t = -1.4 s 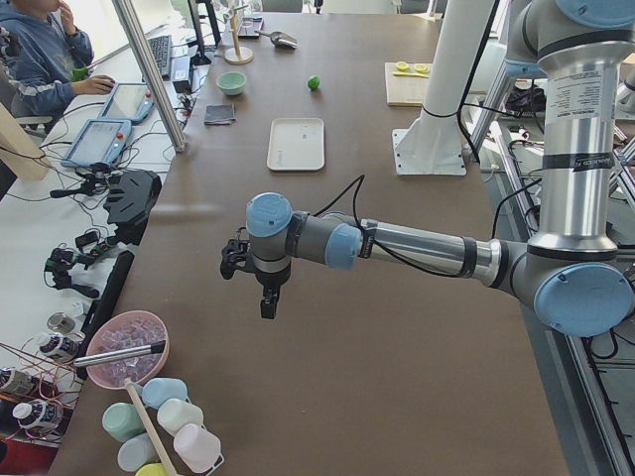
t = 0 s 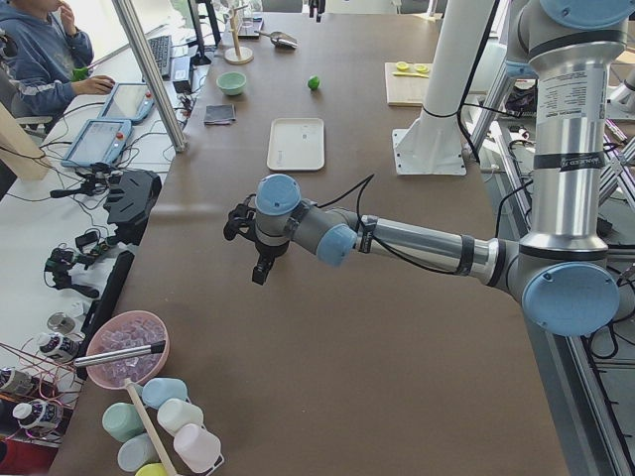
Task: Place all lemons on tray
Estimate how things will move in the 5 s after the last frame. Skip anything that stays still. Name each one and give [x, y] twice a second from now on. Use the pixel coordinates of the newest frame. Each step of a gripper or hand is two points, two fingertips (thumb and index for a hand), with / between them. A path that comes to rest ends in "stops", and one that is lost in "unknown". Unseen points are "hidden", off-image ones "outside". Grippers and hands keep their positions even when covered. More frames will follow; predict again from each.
yellow lemon: hidden hidden hidden [272, 236] [272, 236] [272, 236] [272, 236] [271, 230] [270, 212] [278, 171] [285, 156]
green lemon: [314, 82] [314, 82] [314, 82] [314, 82] [314, 82] [312, 83] [304, 87] [298, 95] [298, 111] hidden hidden
left gripper: [258, 283]/[261, 274] [257, 268]/[261, 260] [256, 254]/[260, 246] [255, 240]/[260, 232] [257, 242]/[263, 234] [259, 245]/[265, 236] [257, 244]/[264, 236] [257, 237]/[264, 230] [259, 218]/[265, 212] [271, 177]/[276, 170] [280, 160]/[283, 153]
right gripper: [312, 17]/[319, 22] [309, 34]/[319, 40] [306, 52]/[319, 58] [304, 69]/[319, 76] [306, 76]/[317, 81] [306, 81]/[315, 84] [299, 85]/[307, 87] [295, 93]/[302, 95] [295, 109]/[301, 111] [295, 118]/[301, 120] [292, 99]/[299, 101]
hand on the left: [62, 10]/[61, 2] [62, 10]/[61, 2] [62, 10]/[61, 2] [62, 10]/[61, 2] [62, 10]/[61, 2] [62, 10]/[61, 2] [63, 11]/[61, 4] [67, 15]/[66, 9] [78, 24]/[82, 23] [90, 50]/[97, 52] outside

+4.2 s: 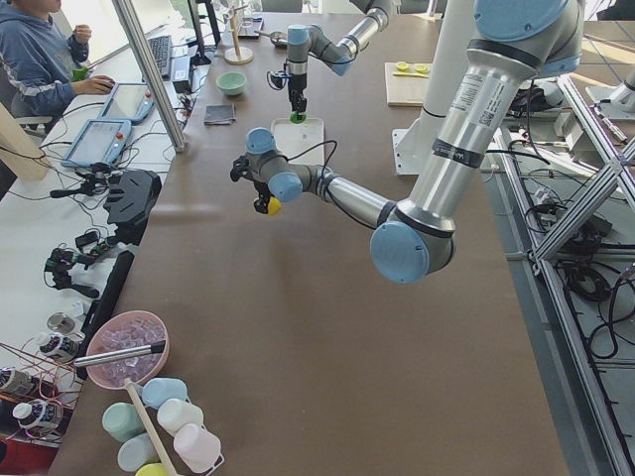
yellow lemon: [270, 205] [281, 160] [287, 154] stops
left gripper: [260, 211]/[266, 205] [276, 165]/[280, 158] [282, 158]/[285, 151] [275, 171]/[277, 164] [252, 206]/[255, 199] [229, 241]/[233, 234] [235, 278]/[238, 270] [242, 307]/[245, 298] [250, 316]/[252, 306] [258, 324]/[260, 314] [266, 332]/[268, 322]
right gripper: [295, 115]/[301, 117] [294, 115]/[301, 117] [291, 90]/[297, 92] [292, 68]/[297, 69] [296, 48]/[299, 47] [300, 28]/[302, 25] outside outside outside outside outside
hand on the left: [81, 27]/[87, 28] [92, 57]/[100, 59] outside outside outside [102, 52]/[109, 51] stops

